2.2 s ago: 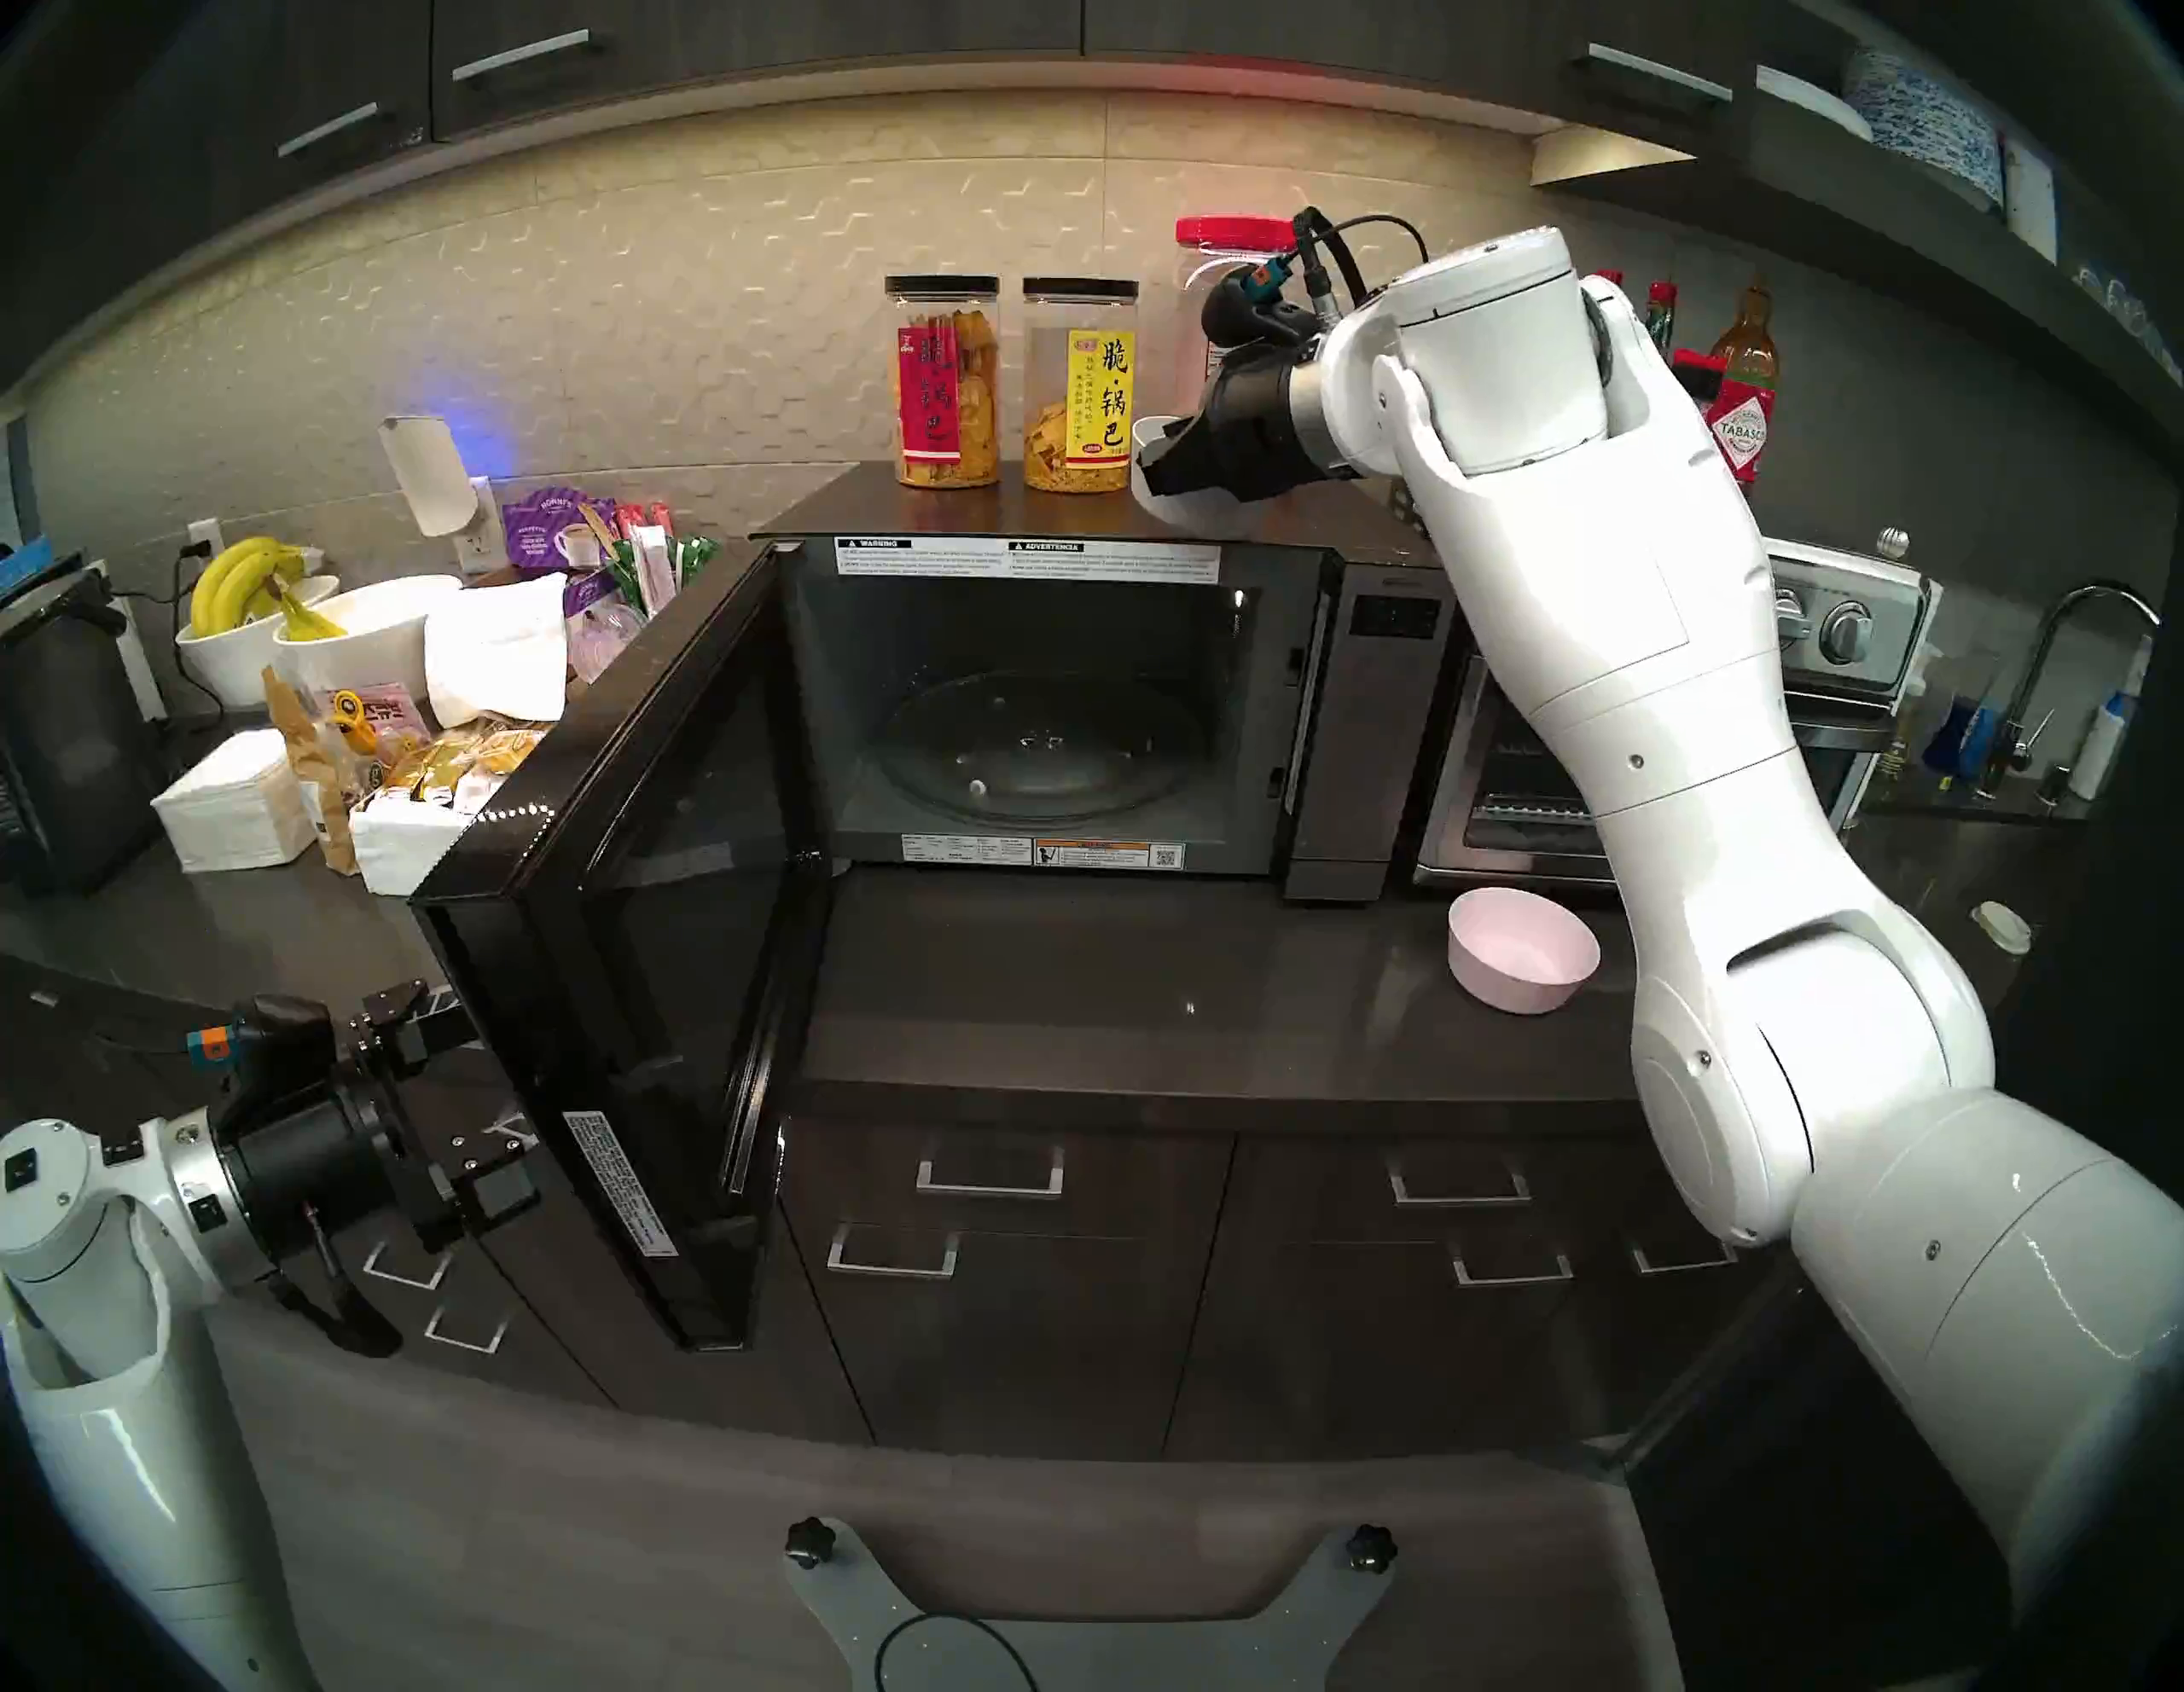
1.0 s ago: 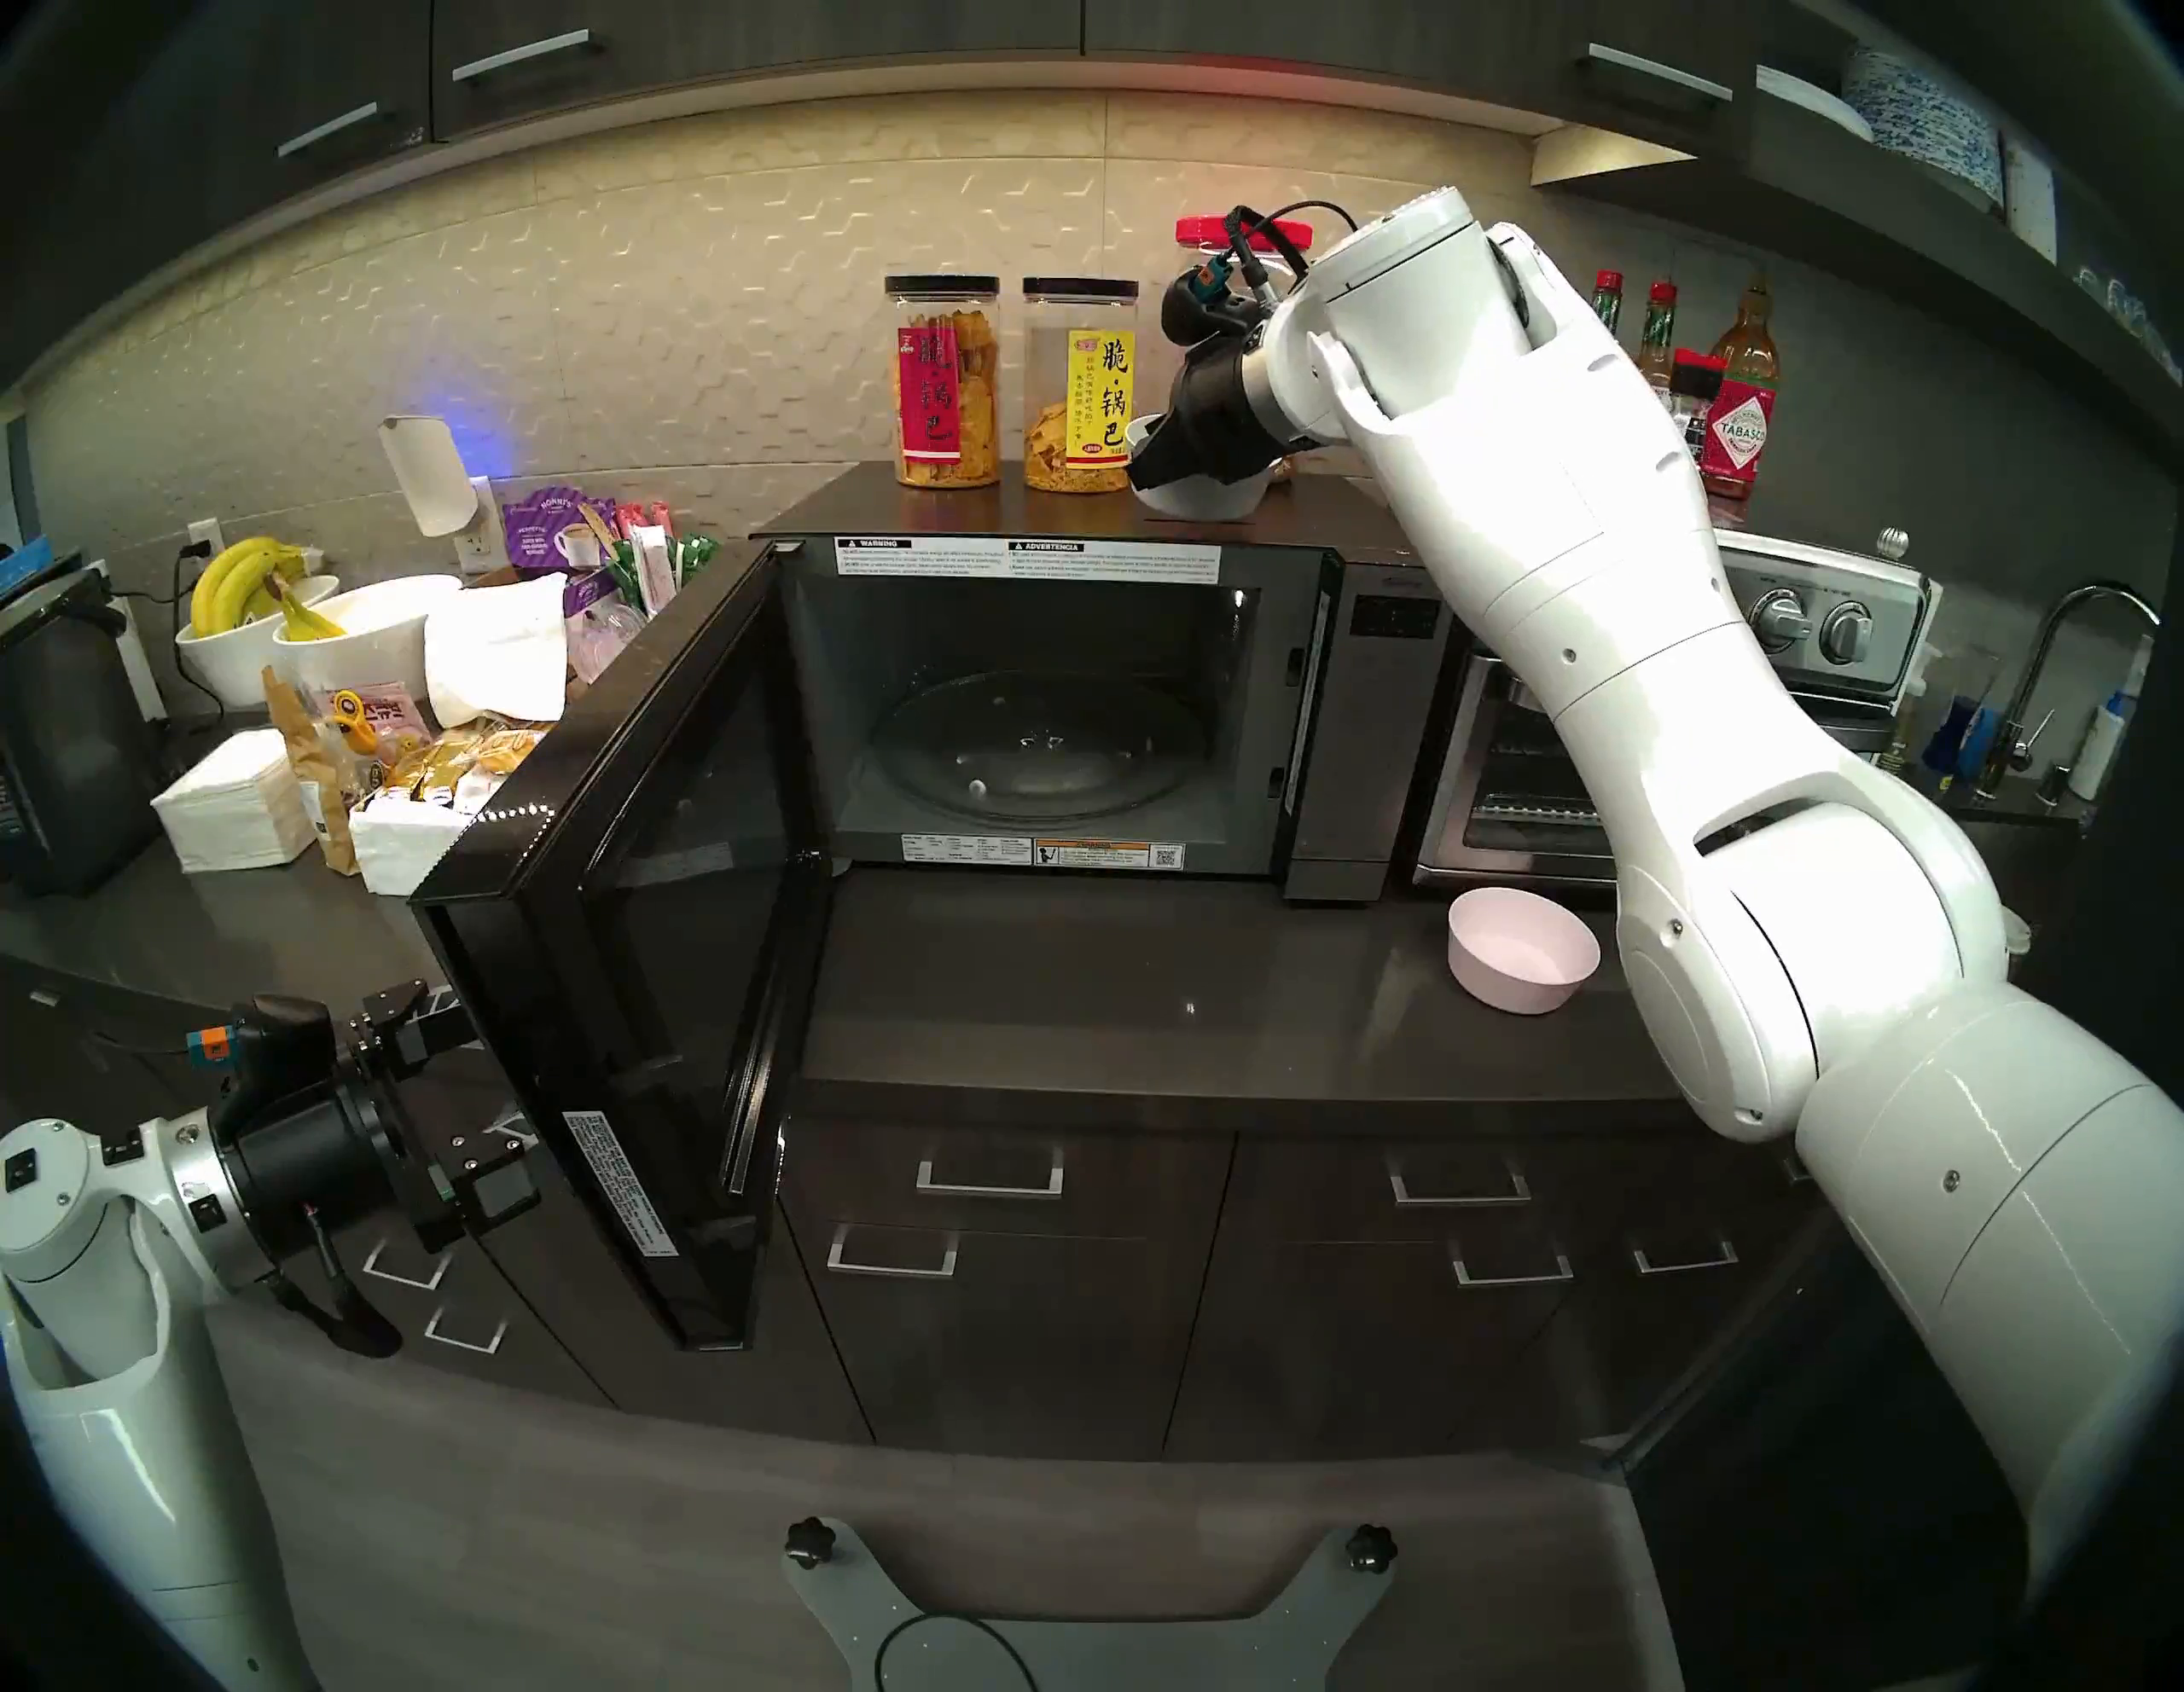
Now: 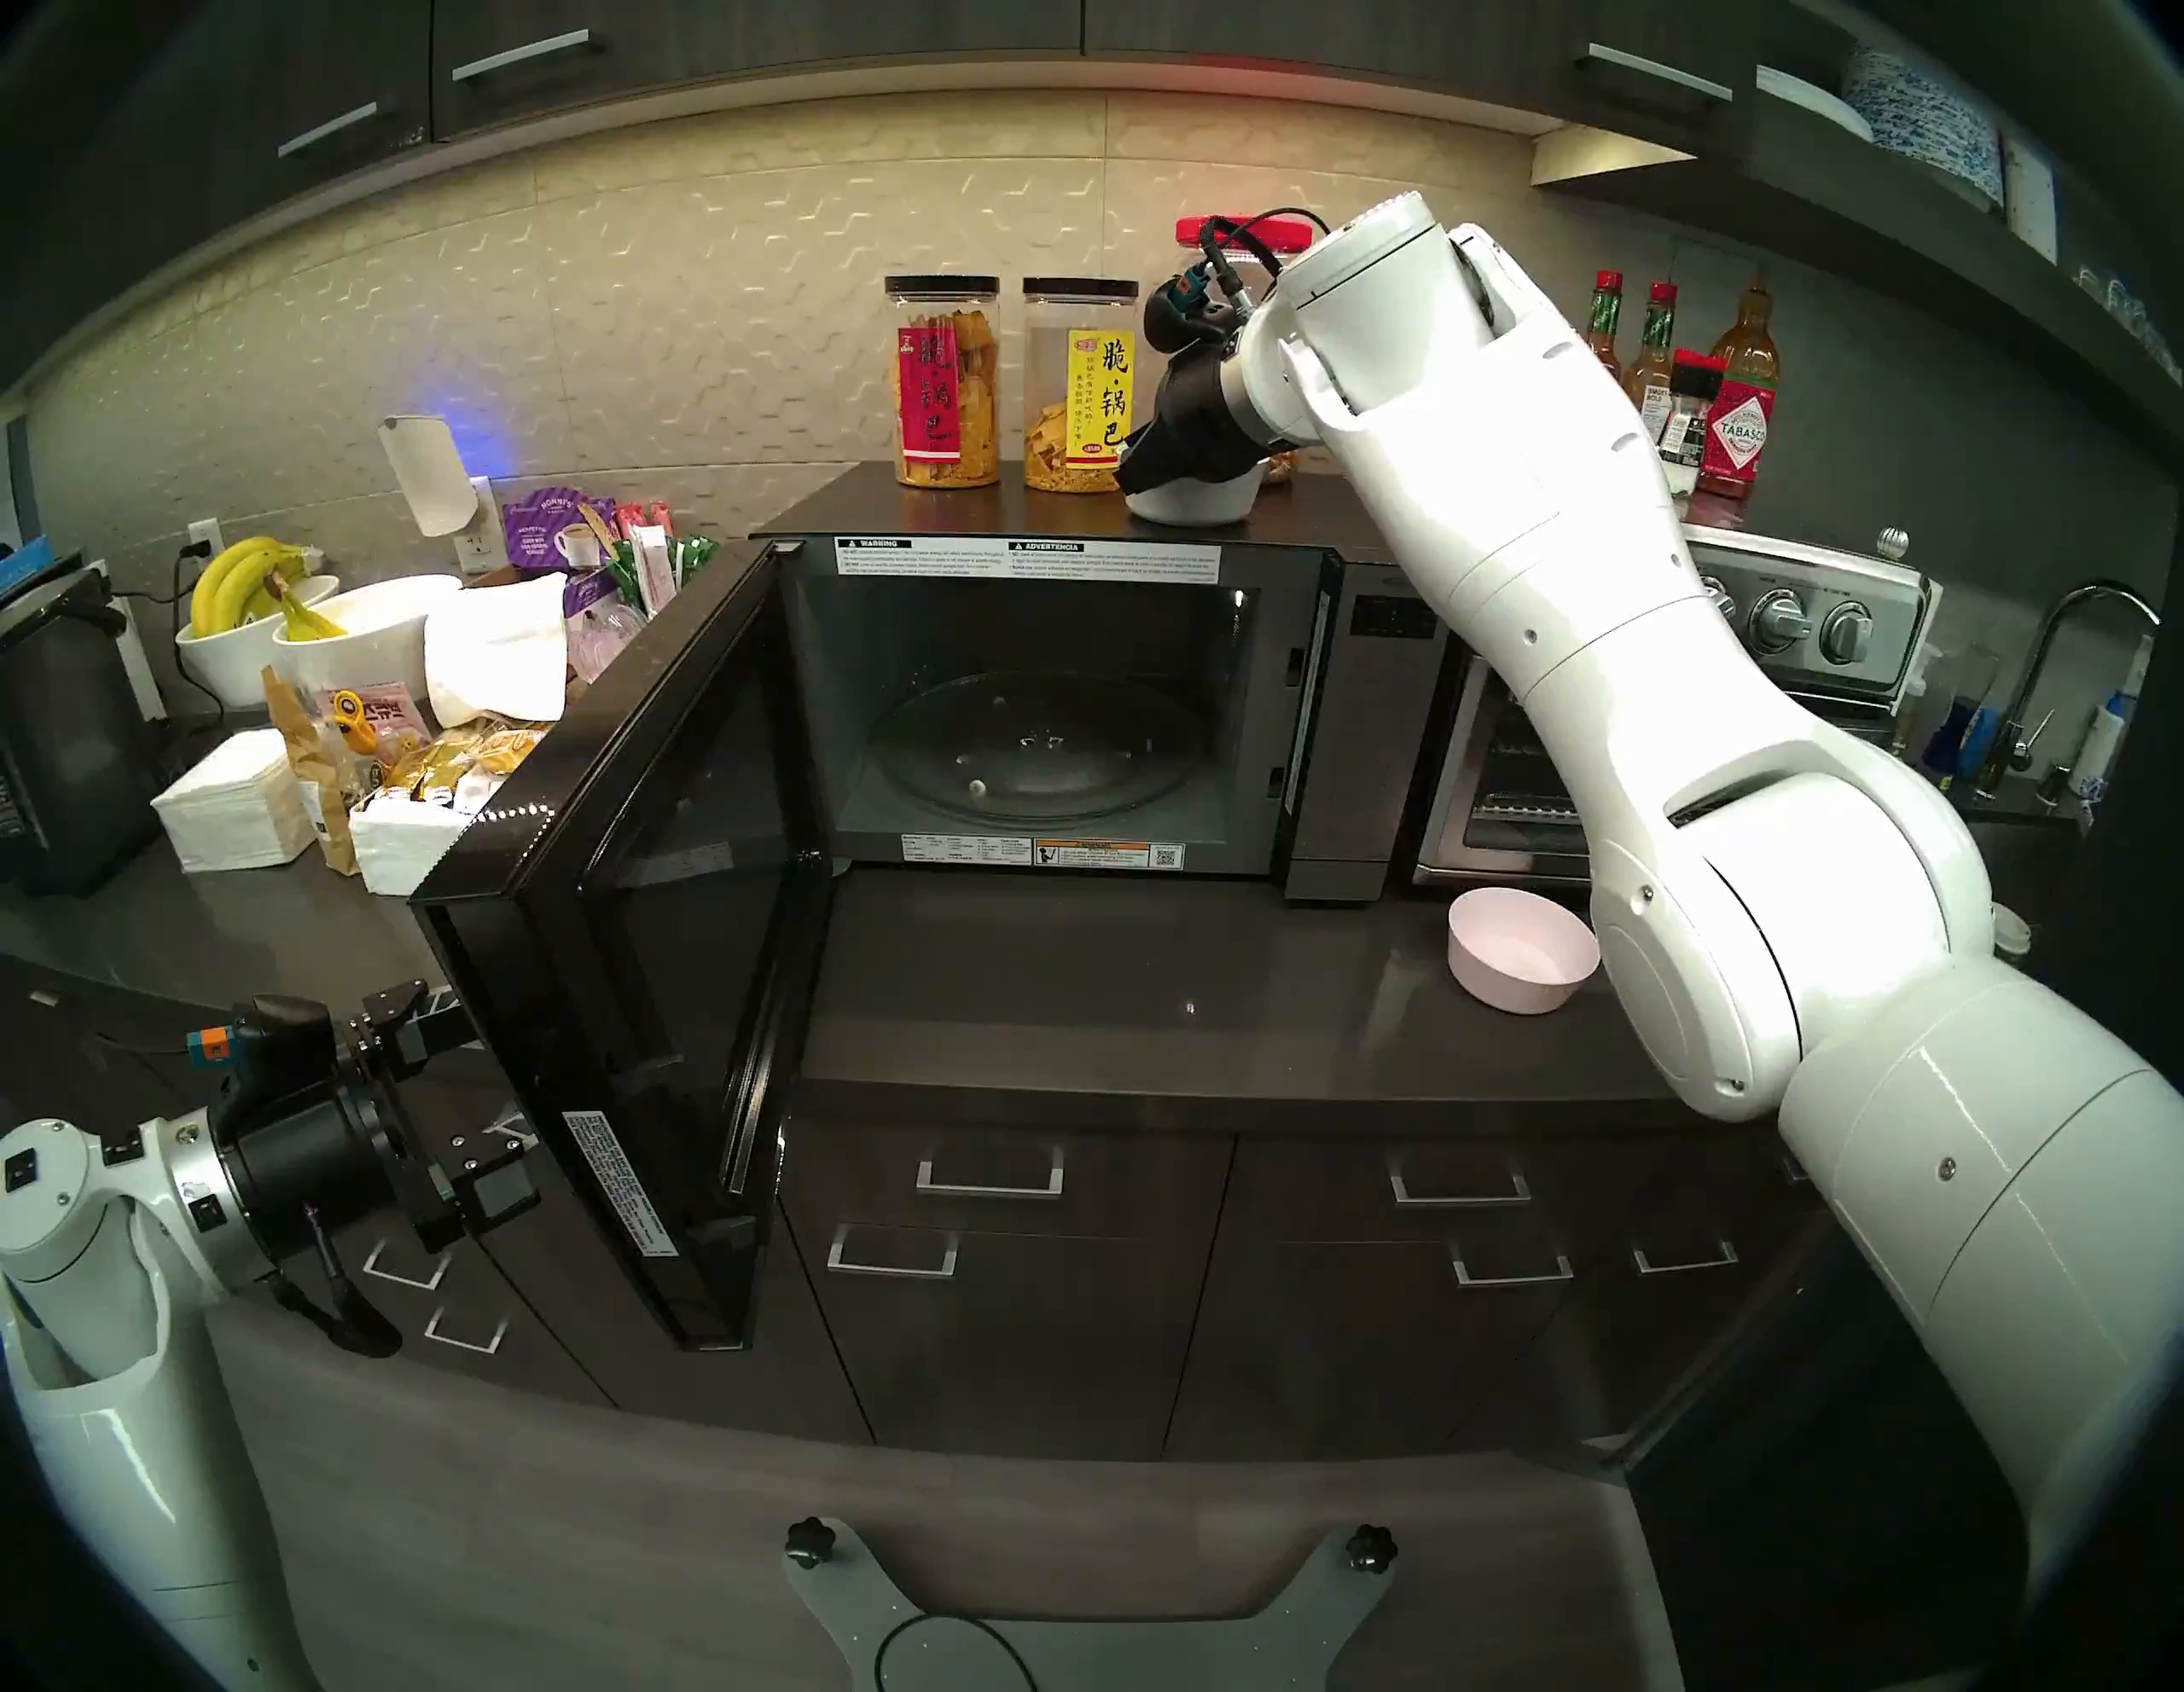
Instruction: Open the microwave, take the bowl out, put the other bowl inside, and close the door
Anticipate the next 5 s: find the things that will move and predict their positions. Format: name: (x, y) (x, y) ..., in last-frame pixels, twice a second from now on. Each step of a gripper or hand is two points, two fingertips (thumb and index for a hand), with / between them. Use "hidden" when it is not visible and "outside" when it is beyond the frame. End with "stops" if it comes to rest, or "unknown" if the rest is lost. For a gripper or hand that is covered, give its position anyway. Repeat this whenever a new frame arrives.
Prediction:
right gripper: (1113, 474)/(1147, 454) (1102, 447)/(1150, 426) (1117, 428)/(1160, 402) (1150, 403)/(1189, 372) (1233, 381)/(1277, 342) (1306, 406)/(1362, 357) (1375, 491)/(1447, 416) (1386, 604)/(1457, 525) (1403, 649)/(1471, 582) (1414, 702)/(1477, 643) (1416, 727)/(1478, 666)

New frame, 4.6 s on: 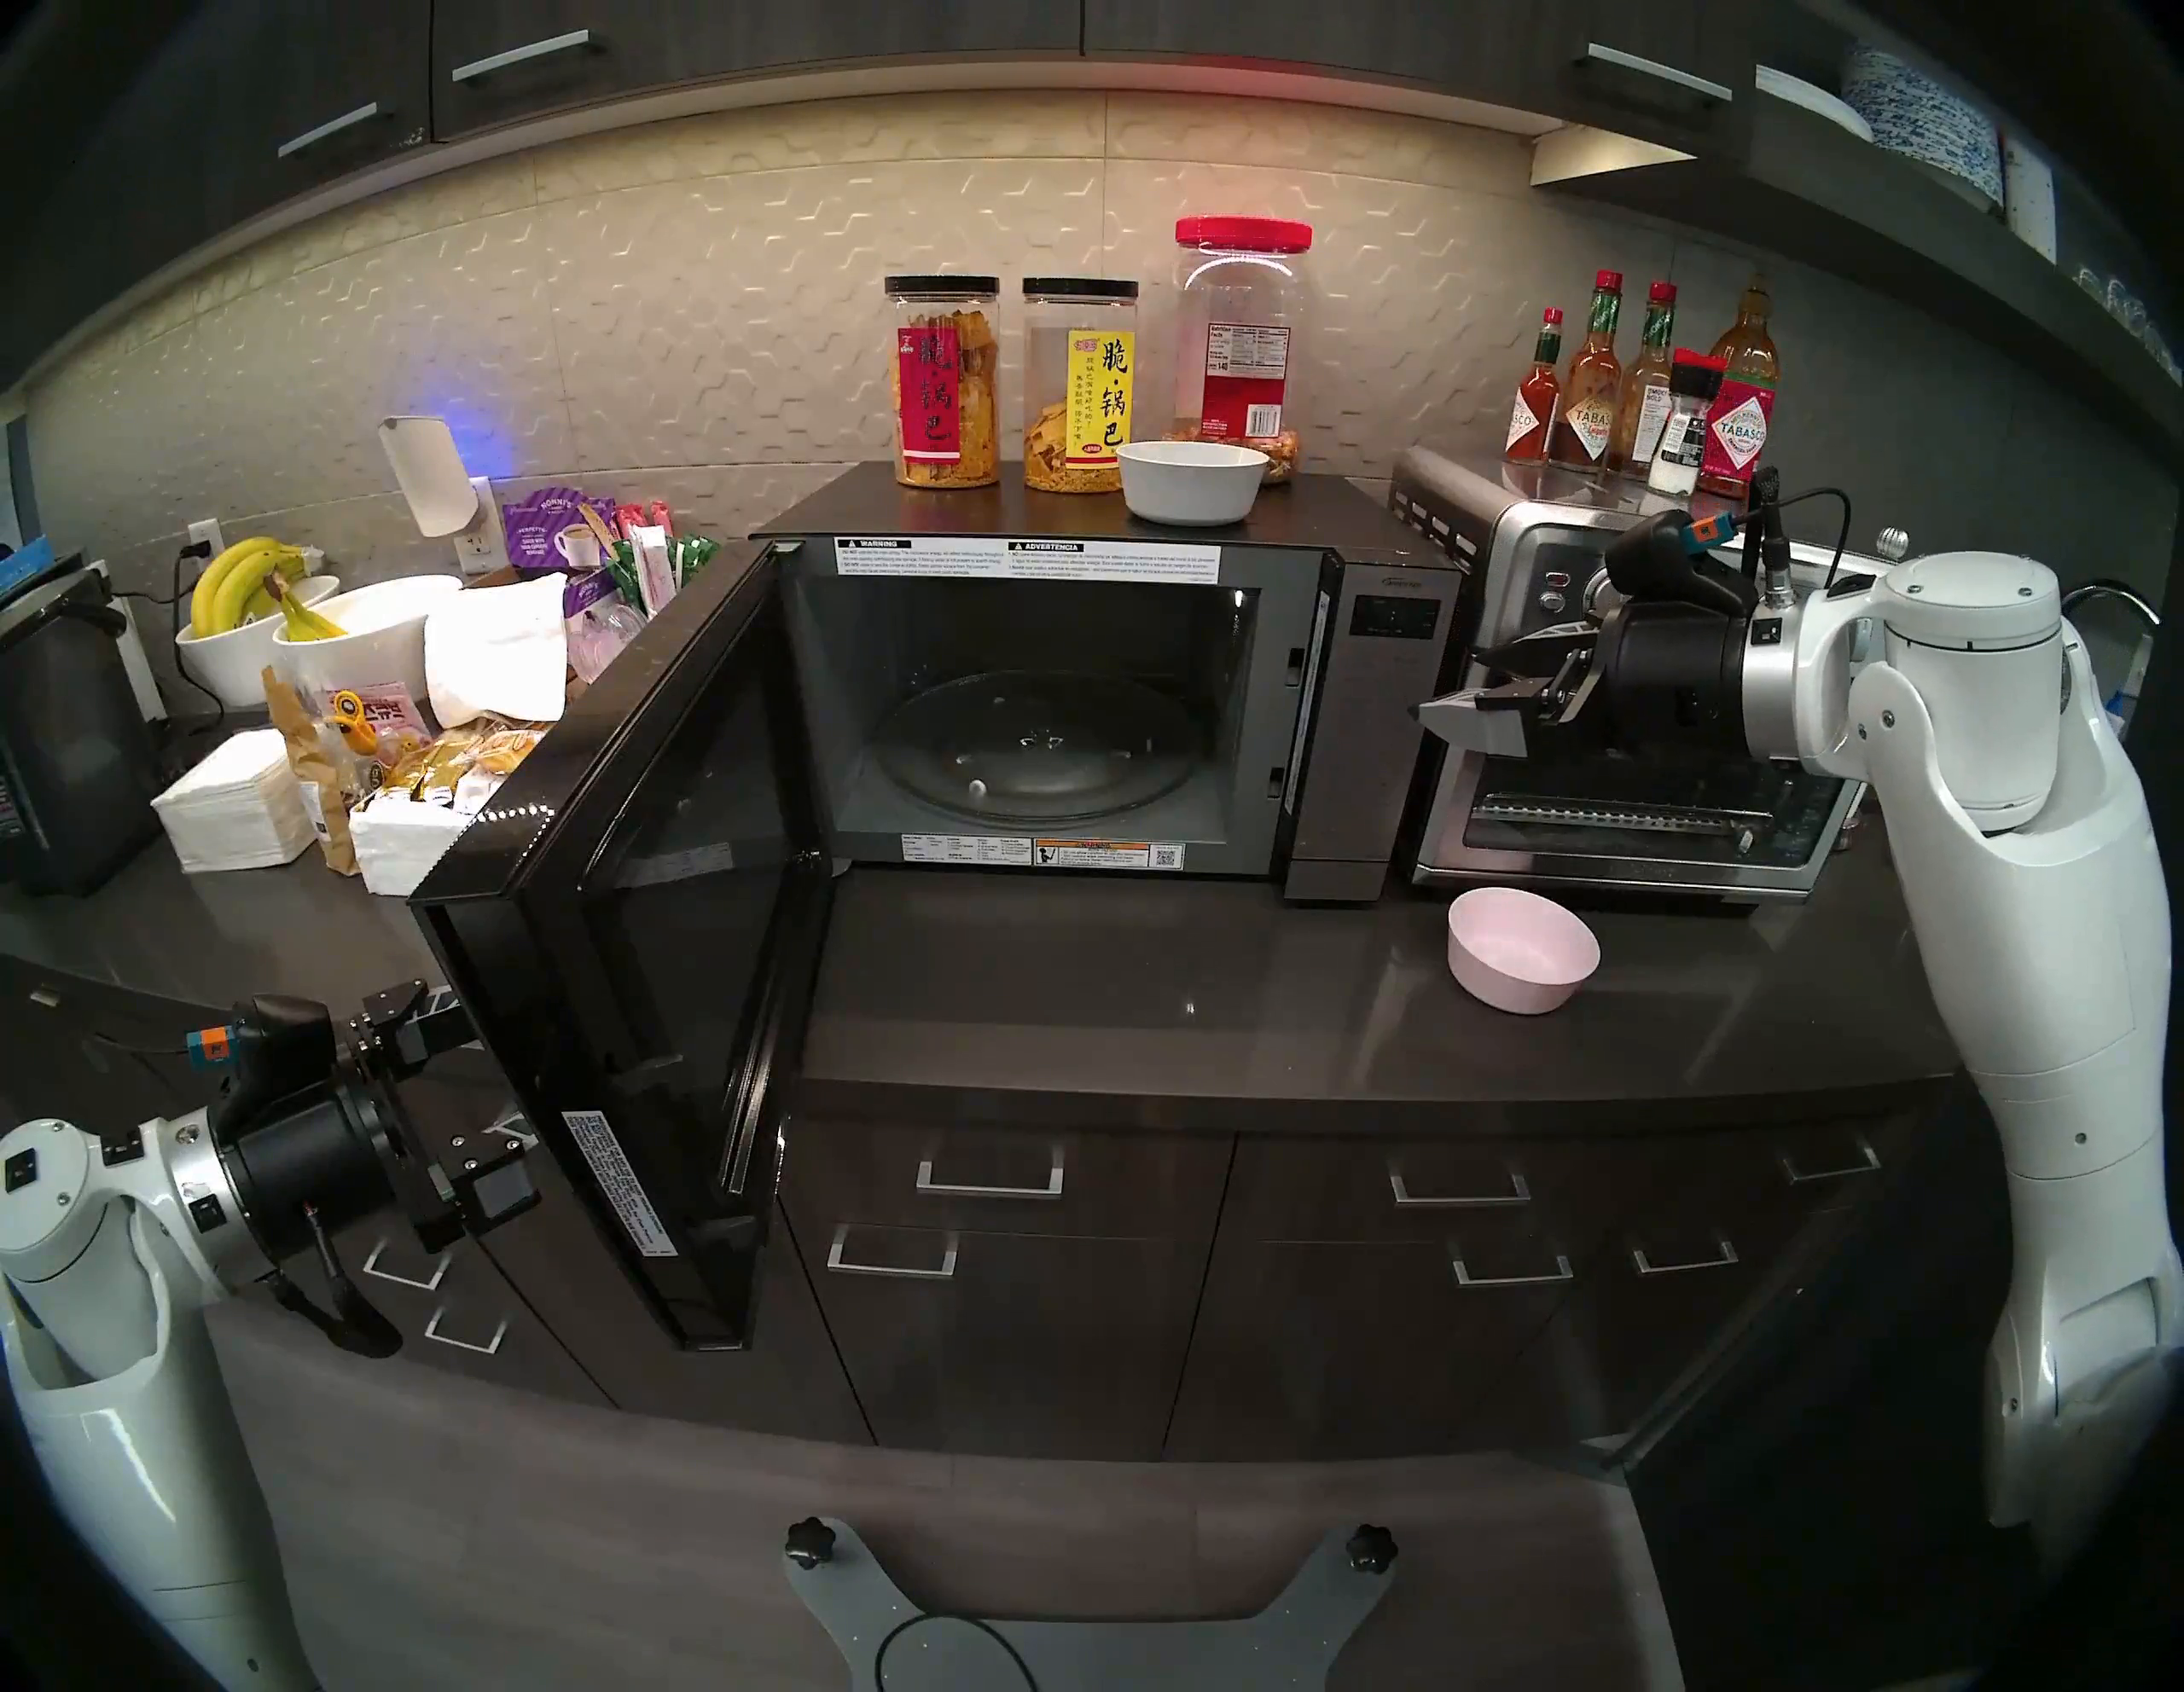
right gripper: (1416, 713)/(1478, 655) (1416, 730)/(1478, 669) (1420, 730)/(1478, 669) (1420, 730)/(1481, 669) (1437, 730)/(1498, 672) (1447, 770)/(1503, 720) (1457, 810)/(1507, 768) (1467, 849)/(1512, 815) (1488, 895)/(1533, 857) (1485, 929)/(1528, 907) (1484, 963)/(1532, 934)

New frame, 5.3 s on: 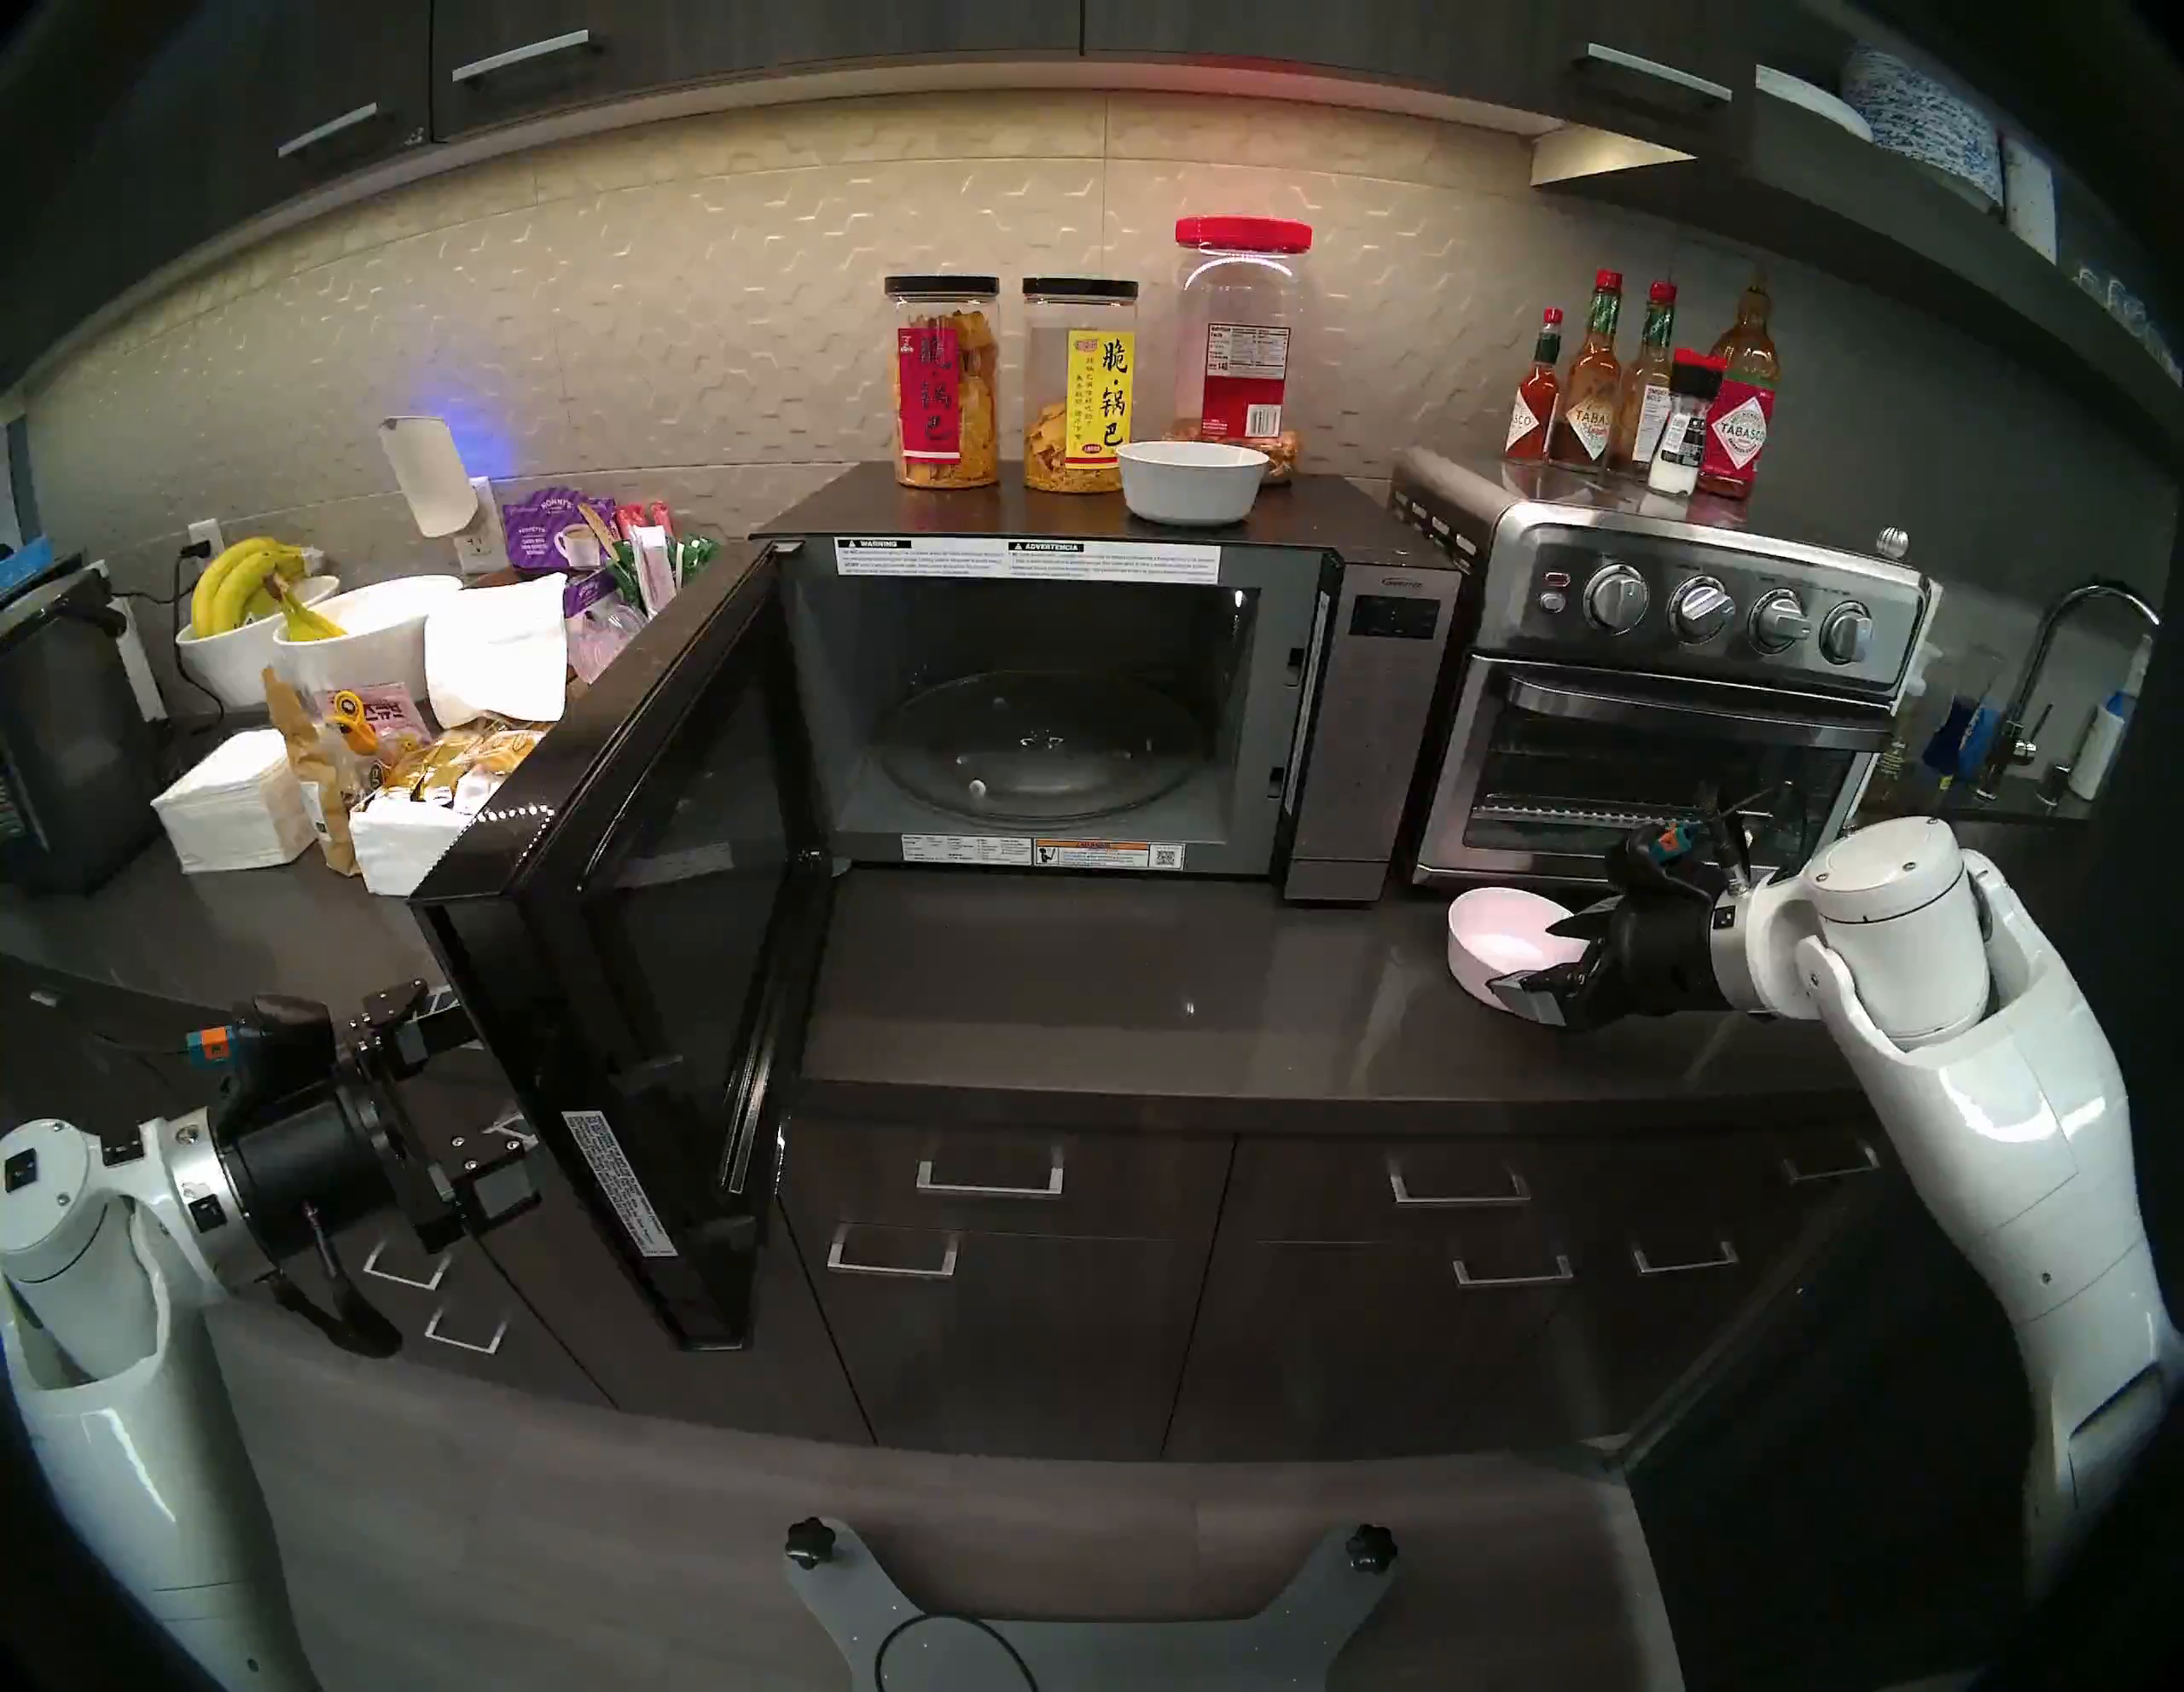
pink bowl: (1522, 948) (1522, 948) (1522, 948) (1526, 956) (1530, 964) (1516, 966) (1476, 958) (1415, 941) (1347, 916) (1303, 896) (1249, 880)
white cutting board: (1867, 699) (1867, 699) (1867, 699) (1867, 699) (1867, 699) (1867, 699) (1867, 699) (1899, 711) (1936, 726) stops
right gripper: (1488, 986)/(1546, 928) (1474, 996)/(1532, 942) (1447, 1020)/(1501, 965) (1456, 1005)/(1495, 969) (1465, 991)/(1488, 973) (1456, 982)/(1470, 976) (1420, 982)/(1434, 976) (1361, 969)/(1374, 962) (1293, 947)/(1306, 940) (1251, 928)/(1265, 920) (1204, 914)/(1217, 904)
human hand: outside outside outside outside outside outside (1935, 587)/(1918, 607) (1979, 606)/(1954, 626) (2037, 631)/(2003, 652) outside outside

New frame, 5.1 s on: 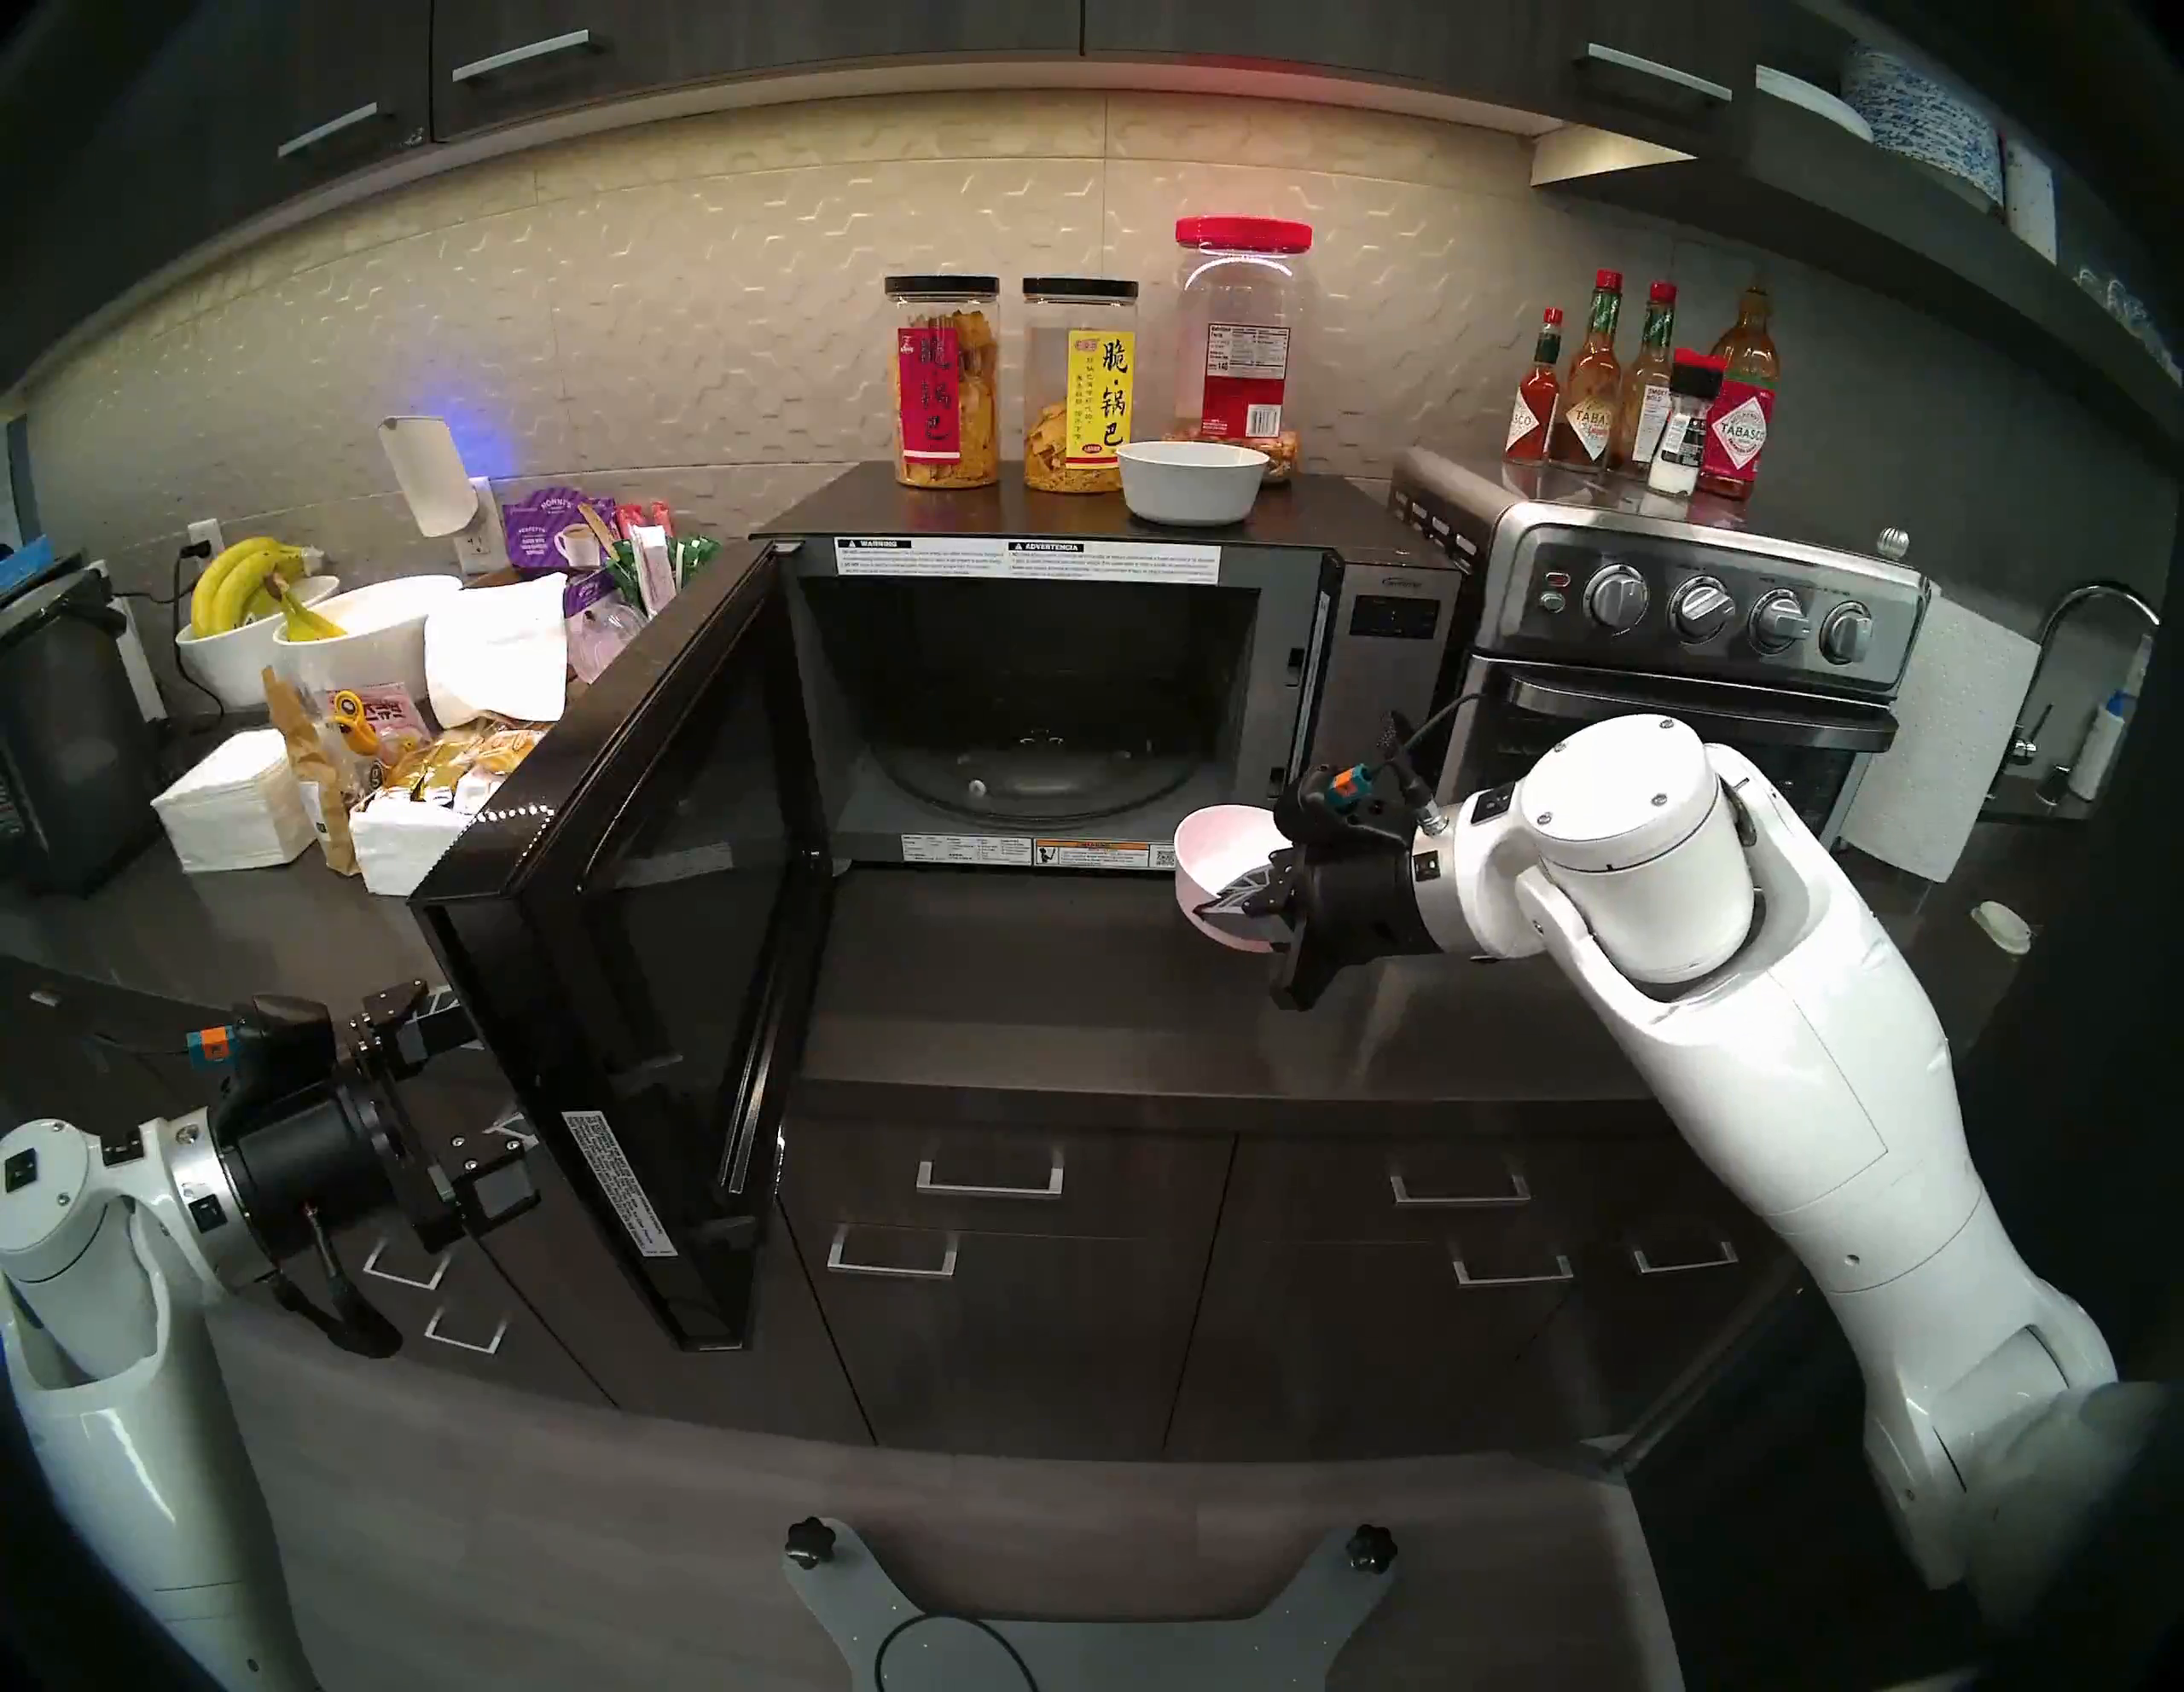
pink bowl: (1239, 877) (1198, 866) (1167, 839) (1137, 828) (1108, 816) (1085, 802) (1079, 795) (1075, 791) stops
white cutting board: (1932, 733) (1904, 723) (1873, 716) stops
right gripper: (1194, 911)/(1208, 901) (1150, 904)/(1164, 894) (1123, 877)/(1136, 866) (1092, 865)/(1106, 855) (1065, 853)/(1078, 843) (1044, 839)/(1058, 829) (1038, 833)/(1052, 823) (1034, 829)/(1048, 819) (1033, 834)/(1046, 823) (1028, 836)/(1041, 823) (1021, 821)/(1034, 807)

